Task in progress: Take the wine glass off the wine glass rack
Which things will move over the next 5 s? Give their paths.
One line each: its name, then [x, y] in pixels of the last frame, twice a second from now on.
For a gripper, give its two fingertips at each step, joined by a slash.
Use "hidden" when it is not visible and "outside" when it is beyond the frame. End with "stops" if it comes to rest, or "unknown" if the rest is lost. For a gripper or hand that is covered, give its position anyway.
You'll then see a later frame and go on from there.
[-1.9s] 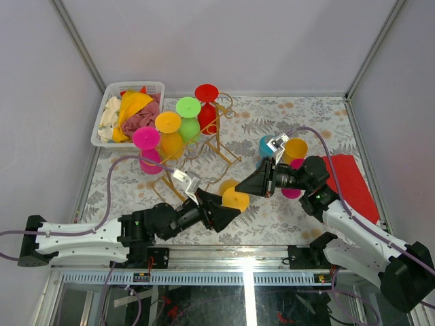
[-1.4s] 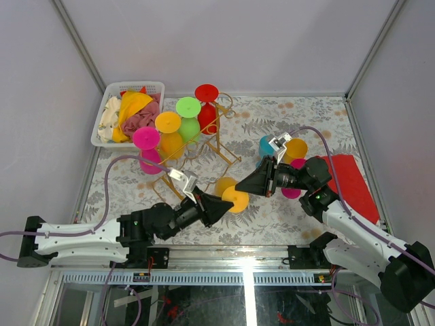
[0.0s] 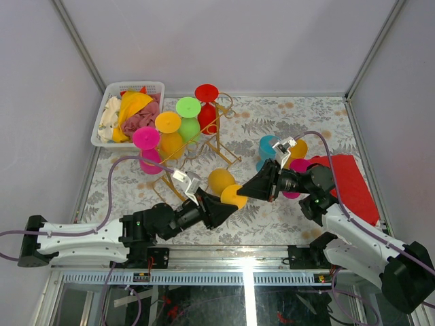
yellow wine glass: [226, 187] [229, 192] [232, 199] [235, 207] [233, 207] [232, 207] [233, 207] [234, 209] [234, 209] stops
robot's left gripper: [234, 203]/[238, 207] [238, 205]/[238, 205] [235, 220]/[235, 220] [233, 242]/[233, 242] [227, 241]/[227, 241] [227, 240]/[227, 240] [224, 240]/[224, 240] [224, 241]/[224, 241] [226, 244]/[226, 244] [226, 244]/[226, 244] [225, 248]/[225, 248]
robot's right gripper: [237, 192]/[237, 192] [239, 195]/[239, 194] [246, 181]/[251, 173] [239, 177]/[247, 174] [232, 186]/[233, 183] [233, 185]/[233, 182] [236, 189]/[236, 185] [238, 193]/[237, 188] [237, 195]/[237, 187] [235, 198]/[237, 191] [240, 199]/[238, 193]

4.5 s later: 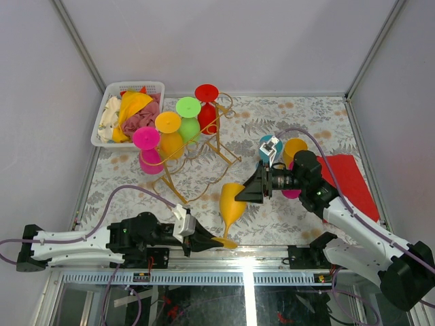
yellow wine glass: [232, 210] [233, 212] [235, 209] [237, 205] [250, 194] [262, 188] [266, 182] [269, 178] stops
robot's left gripper: [226, 244]/[226, 244] [224, 248]/[224, 248] [222, 245]/[222, 248] [218, 226]/[221, 242] [218, 222]/[223, 242] [217, 213]/[226, 238] [216, 208]/[228, 231] stops
robot's right gripper: [235, 198]/[237, 192] [241, 199]/[239, 194] [243, 201]/[243, 201] [243, 197]/[243, 197] [251, 185]/[251, 185] [251, 189]/[251, 189] [257, 181]/[257, 181] [261, 175]/[261, 175] stops

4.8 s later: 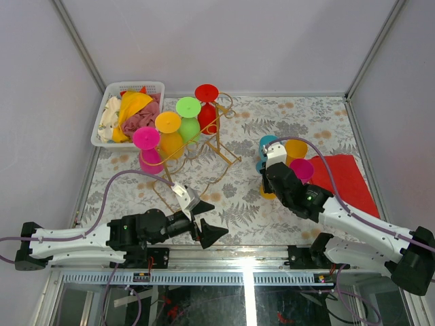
robot's left gripper: [217, 209]/[229, 230] [217, 209]/[229, 230] [220, 206]/[233, 228] [224, 183]/[240, 208] [190, 126]/[214, 137] [149, 119]/[176, 121] [125, 123]/[153, 120] [127, 138]/[147, 131] [137, 139]/[150, 133] [141, 140]/[149, 136] [141, 139]/[146, 137]
robot's right gripper: [264, 175]/[264, 175] [263, 175]/[265, 175] [261, 176]/[268, 174] [260, 171]/[271, 169] [256, 171]/[269, 168] [255, 170]/[269, 167] [255, 170]/[270, 167] [254, 172]/[269, 168] [252, 173]/[267, 169] stops

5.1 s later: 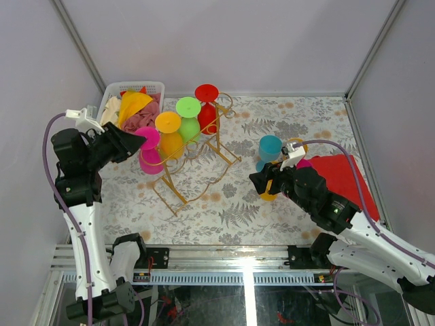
pink wine glass: [149, 151] [146, 149] [145, 145] [142, 142] [135, 141] [119, 143] [114, 164] [132, 185] [160, 200] [181, 213] [189, 203]
robot's left gripper: [140, 139]/[144, 137] [138, 136]/[139, 135] [139, 130]/[139, 130] [136, 127]/[136, 127] [132, 125]/[132, 125] [117, 125]/[117, 125] [104, 156]/[104, 156] [133, 171]/[133, 171] [167, 197]/[167, 197] [184, 213]/[184, 213] [189, 199]/[189, 199]
robot's right gripper: [250, 175]/[265, 170] [249, 175]/[264, 170] [249, 175]/[264, 170] [249, 175]/[264, 170] [249, 175]/[265, 170] [249, 175]/[265, 170] [249, 176]/[265, 171] [249, 175]/[265, 171] [242, 178]/[257, 173] [224, 193]/[232, 183] [220, 205]/[222, 194]

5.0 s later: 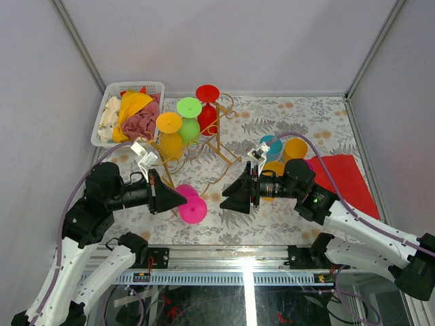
pink wine glass: [190, 202] [195, 196] [206, 194] [217, 188] [223, 184] [218, 185] [212, 190] [219, 201] [222, 208] [225, 211] [228, 215]
robot's left gripper: [189, 200]/[189, 200] [194, 190]/[194, 190] [210, 195]/[210, 195] [216, 198]/[220, 201] [223, 200]/[225, 202] [225, 201]/[225, 201] [216, 211]/[216, 211] [209, 234]/[209, 234] [211, 242]/[211, 242] stops
robot's right gripper: [220, 205]/[222, 194] [216, 206]/[218, 196] [215, 201]/[215, 200] [224, 196]/[224, 196] [228, 194]/[228, 194] [231, 196]/[234, 187] [251, 173]/[263, 166] [246, 177]/[258, 170] [234, 182]/[241, 174] [231, 196]/[230, 189] [234, 200]/[234, 200]

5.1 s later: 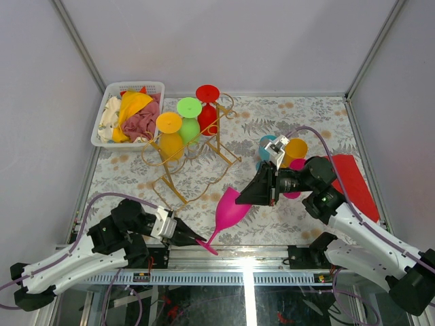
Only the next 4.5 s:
pink wine glass: [228, 215] [228, 211] [237, 207] [248, 204] [253, 196] [246, 179] [244, 173] stops
robot's left gripper: [209, 244]/[209, 244] [211, 233]/[209, 245] [213, 226]/[210, 249] [213, 214]/[212, 242] [211, 208]/[211, 234] [214, 207]/[215, 231] [212, 205]/[212, 230] [210, 204]/[211, 228] [208, 193]/[213, 215] [208, 184]/[217, 205]
robot's right gripper: [235, 201]/[235, 201] [236, 202]/[236, 202] [233, 201]/[233, 201] [235, 210]/[235, 210] [238, 191]/[238, 191] [238, 174]/[238, 174] [234, 167]/[235, 166] [233, 167]/[236, 166] [233, 170]/[240, 168] [233, 168]/[243, 165]

